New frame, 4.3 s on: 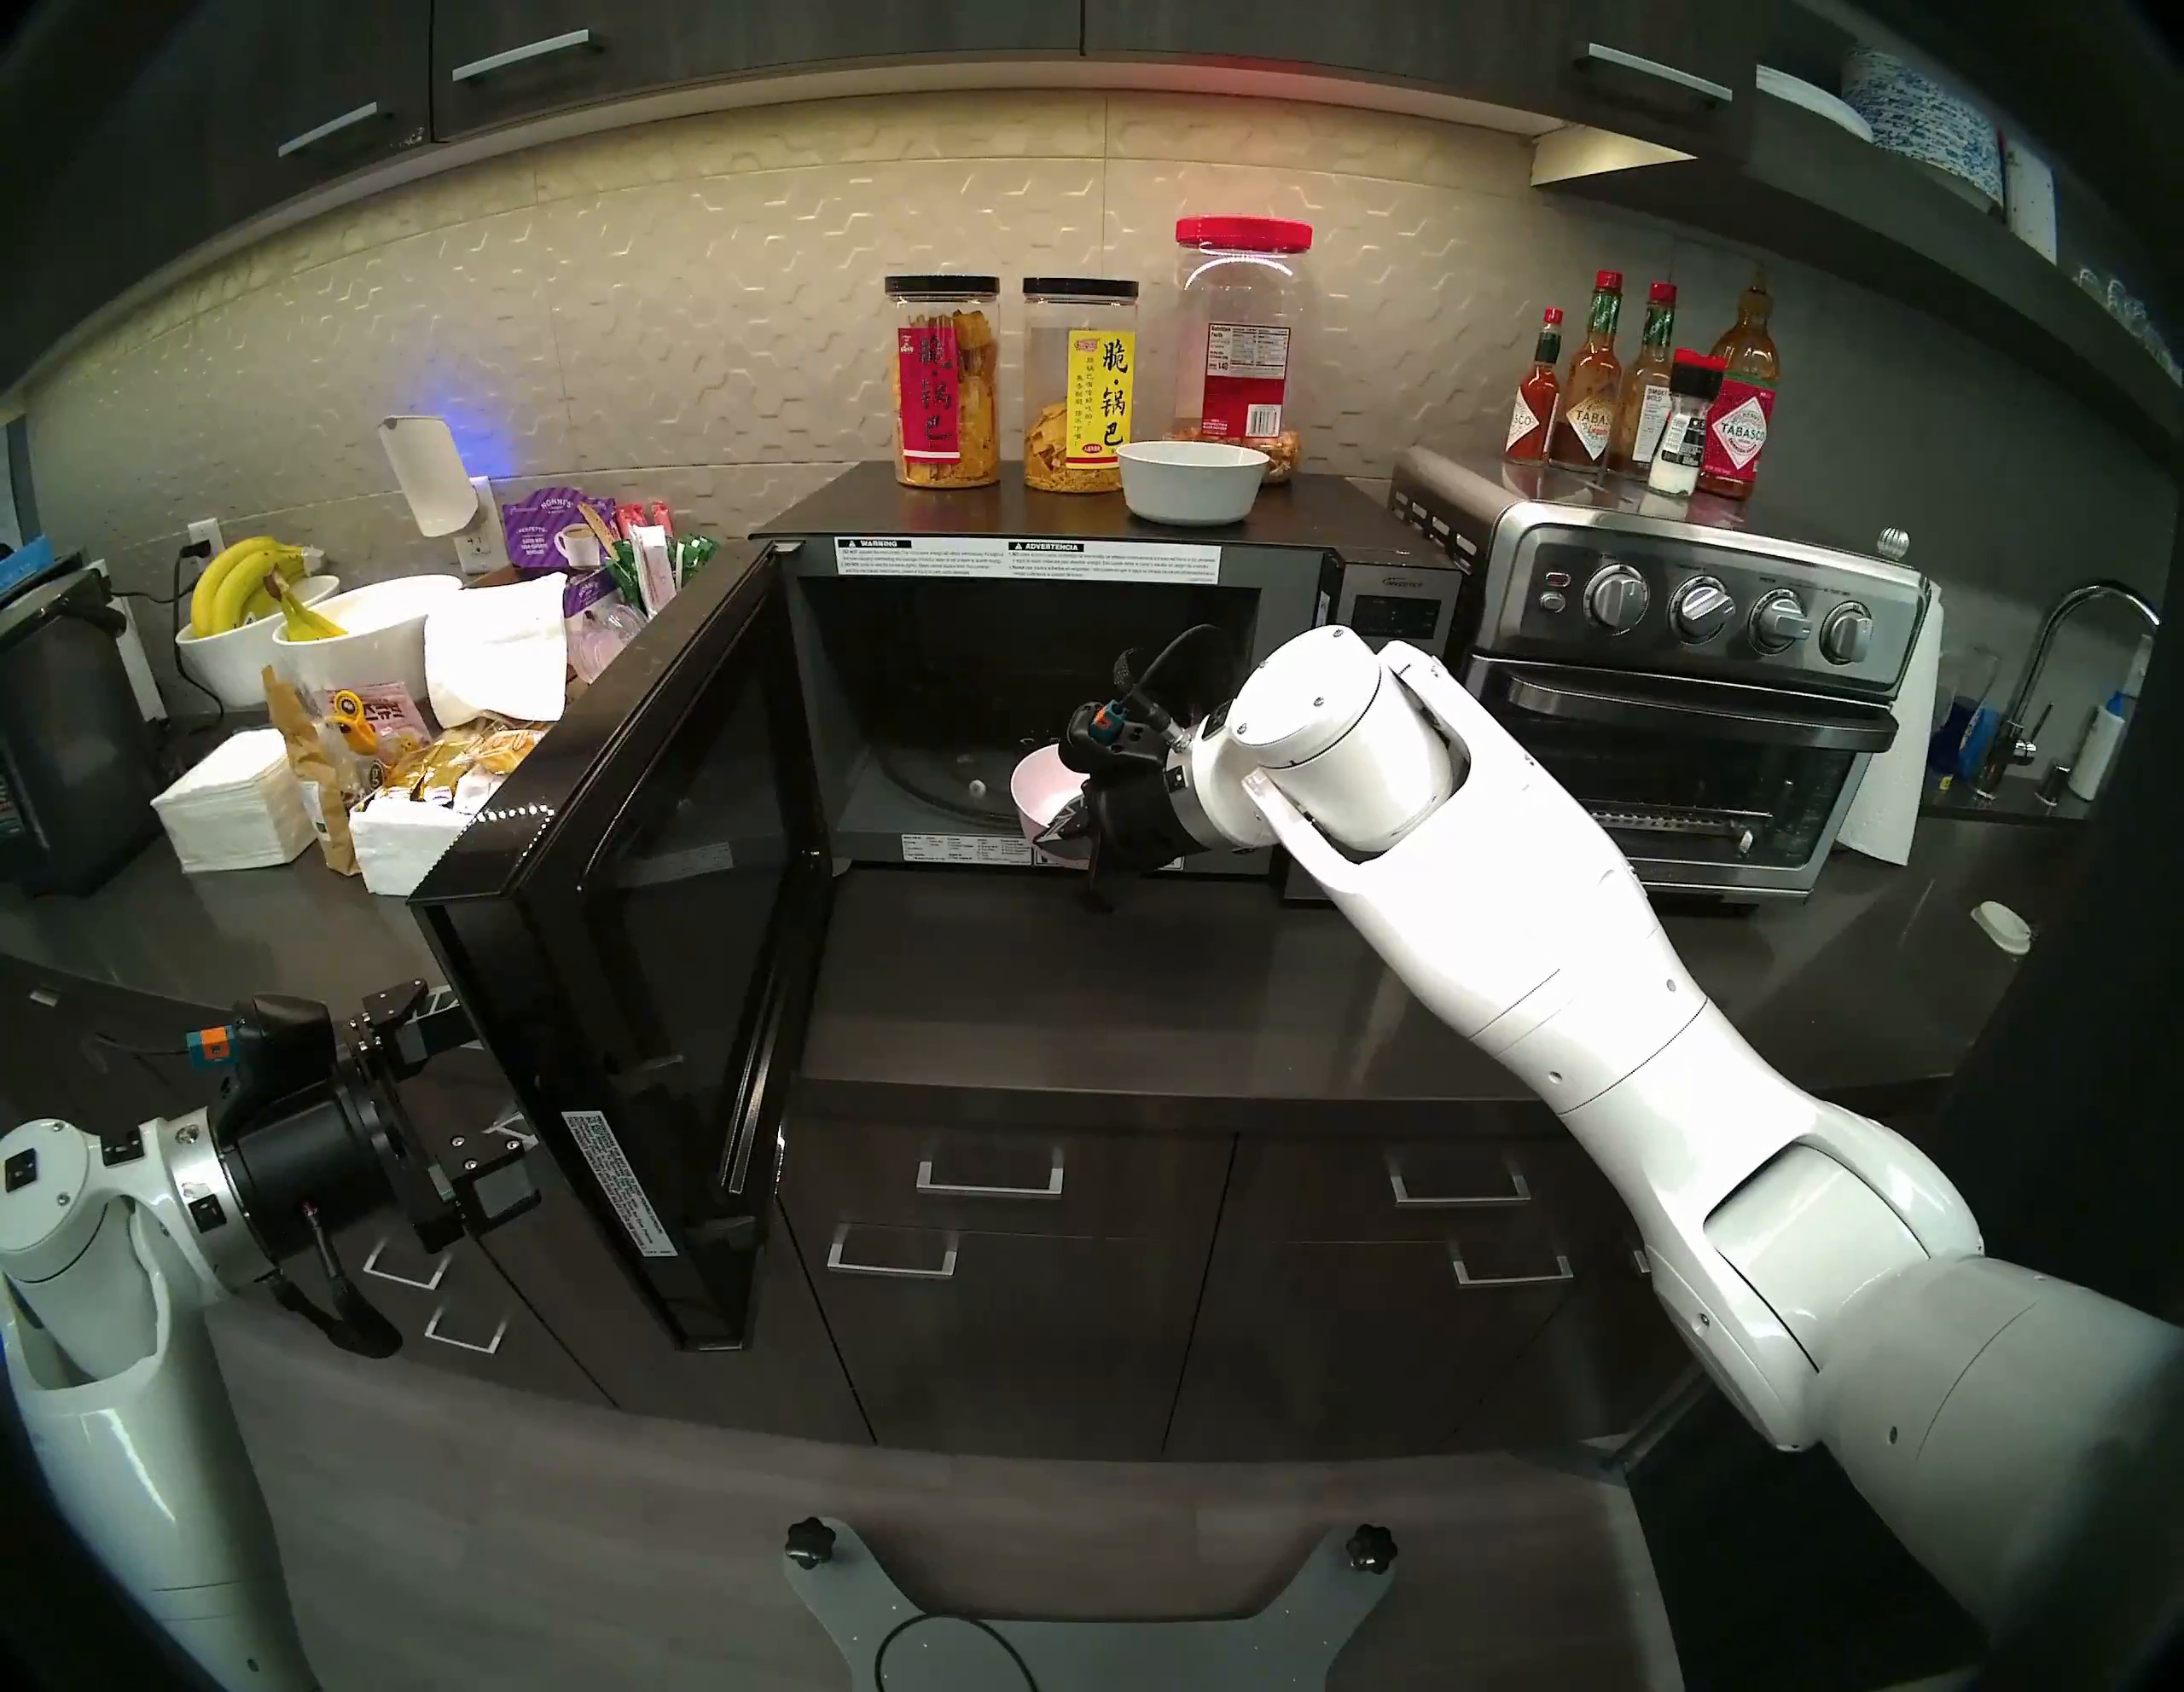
pink bowl: (1071, 798) (1066, 785) (1060, 773) (1050, 759) stops
right gripper: (1031, 843)/(1044, 829) (1024, 827)/(1037, 813) (1016, 811)/(1030, 798) (1006, 793)/(1020, 779) (1003, 784)/(1017, 770) (1004, 783)/(1018, 769) (1005, 787)/(1019, 774) (998, 785)/(1012, 771) (990, 785)/(1007, 770) (977, 787)/(1009, 764) (968, 787)/(1010, 760)

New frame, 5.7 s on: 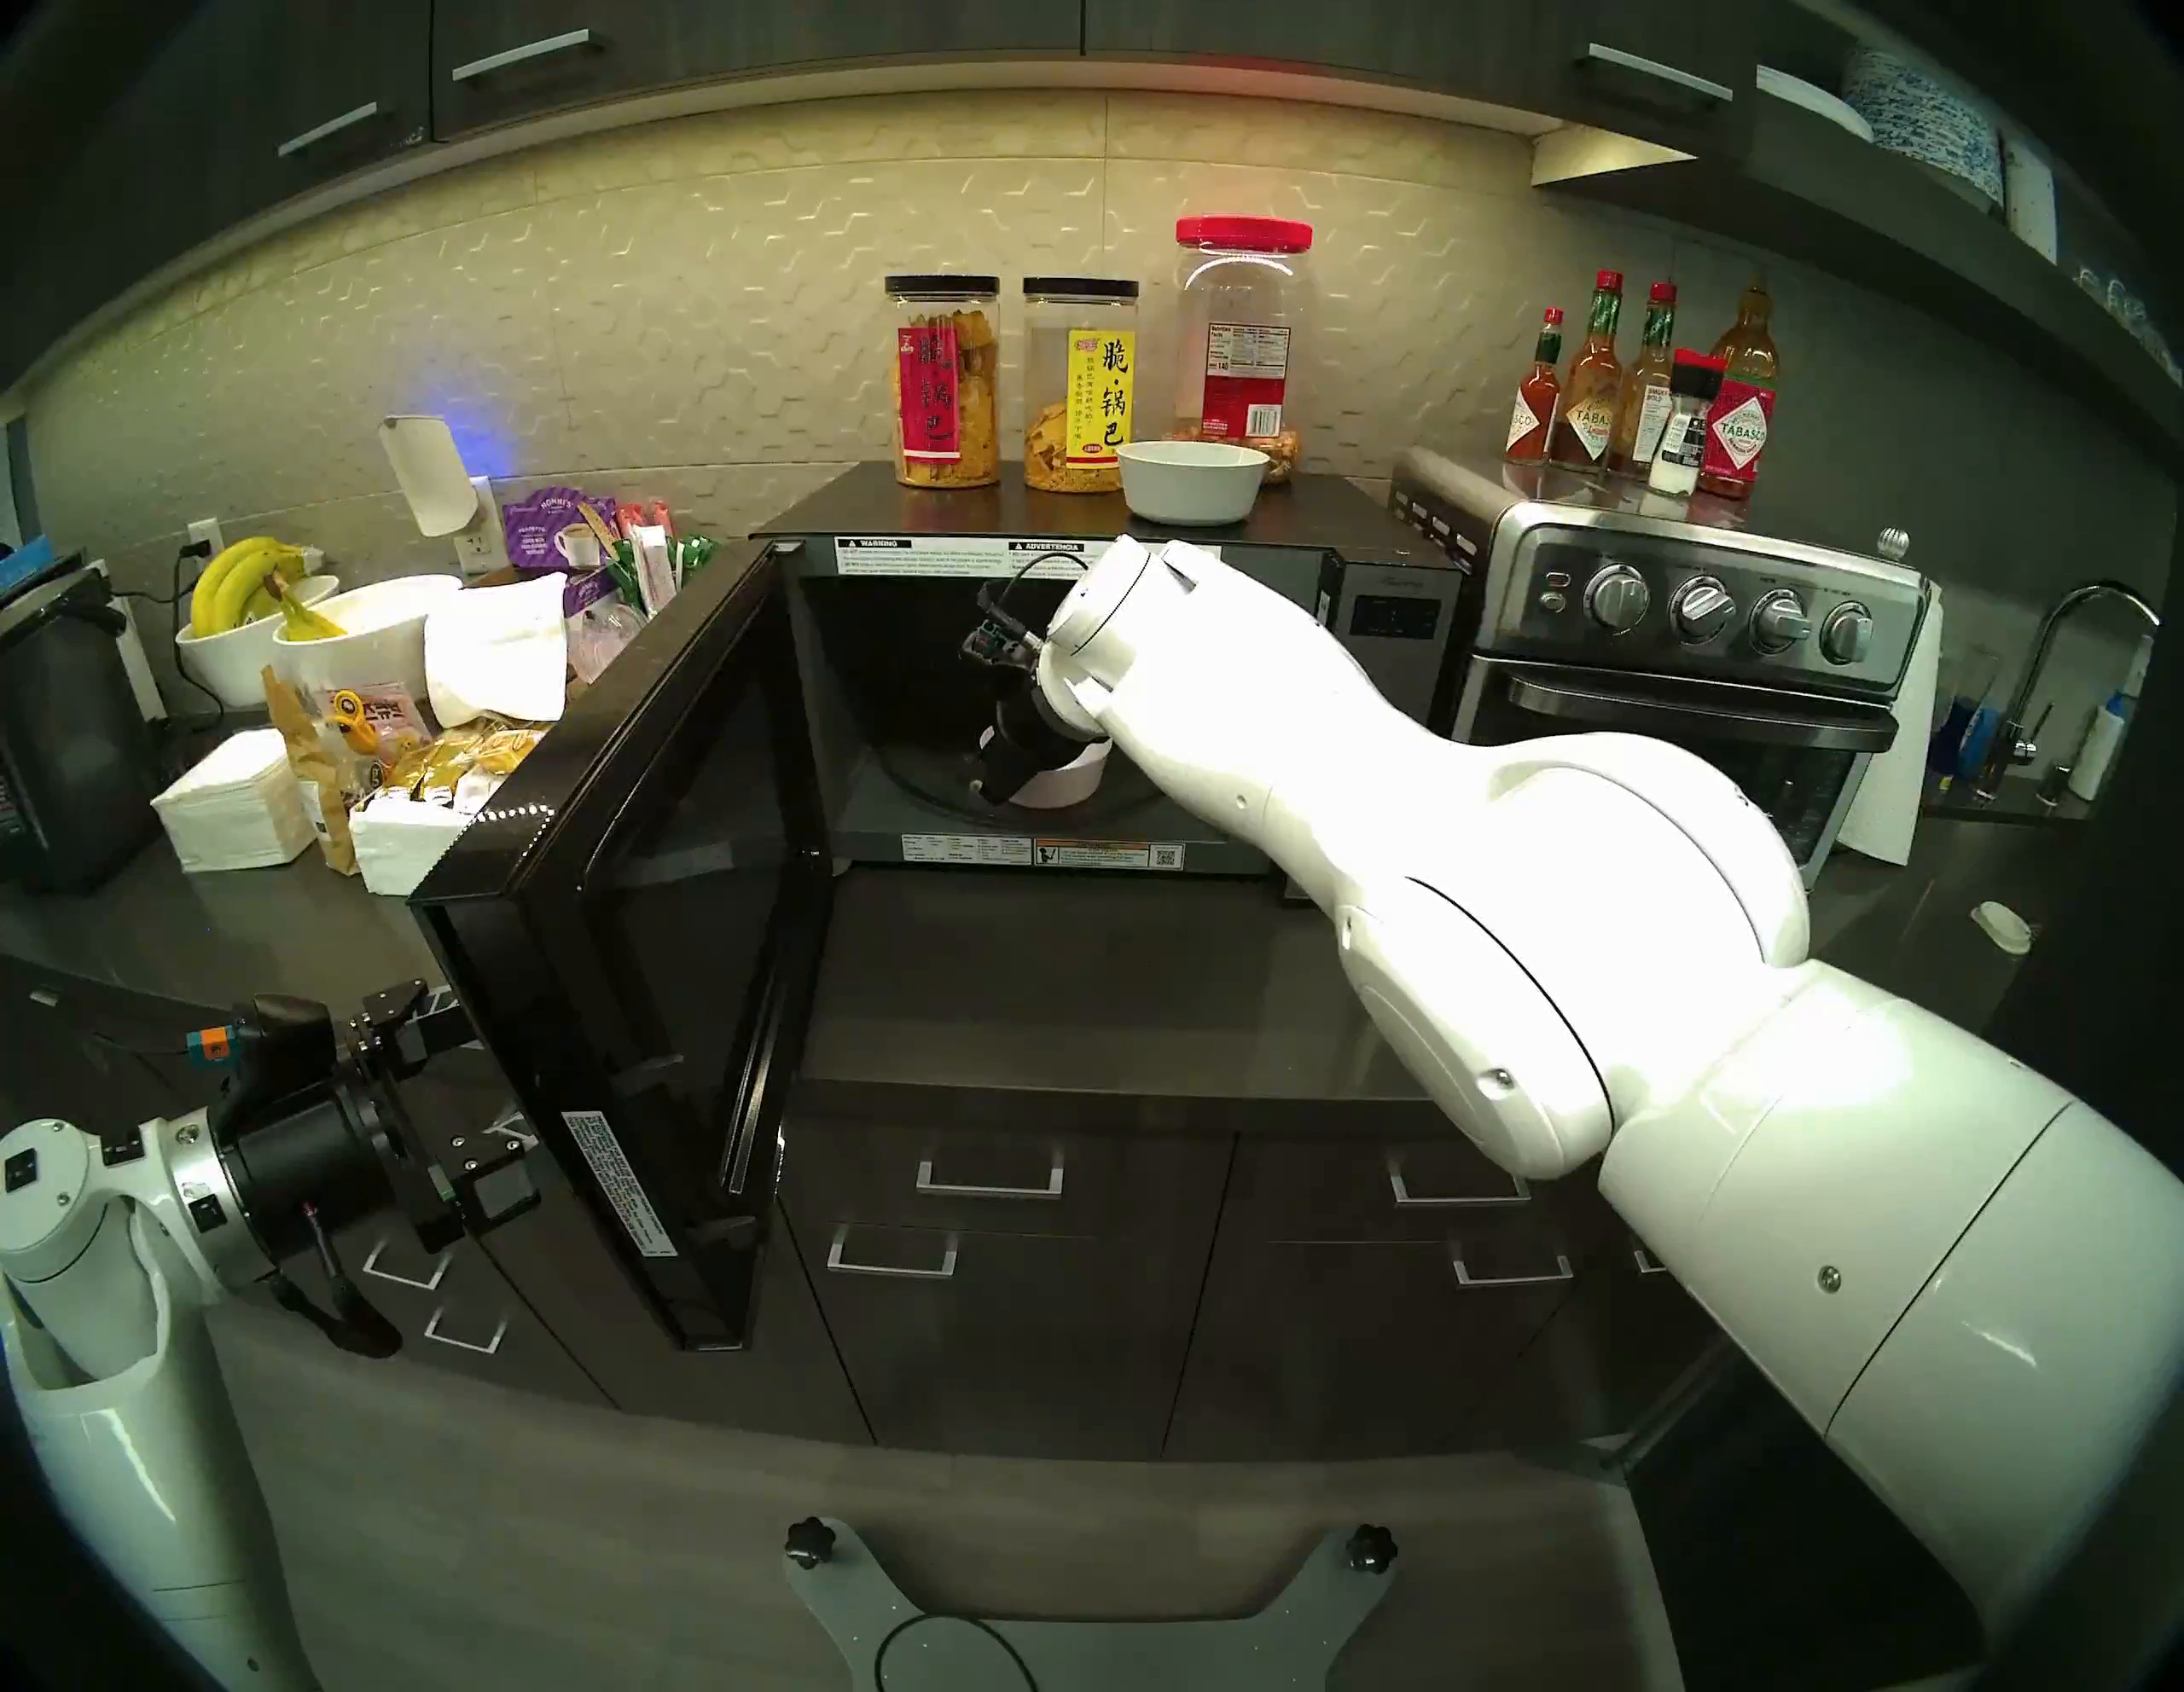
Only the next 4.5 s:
right gripper: (966, 785)/(1010, 757) (968, 787)/(1013, 755) (979, 781)/(1023, 749) (996, 770)/(1038, 742) (1049, 767)/(1087, 738) (1108, 774)/(1144, 736) (1166, 783)/(1201, 734) (1230, 800)/(1268, 742) (1301, 831)/(1350, 765) (1375, 853)/(1430, 781)

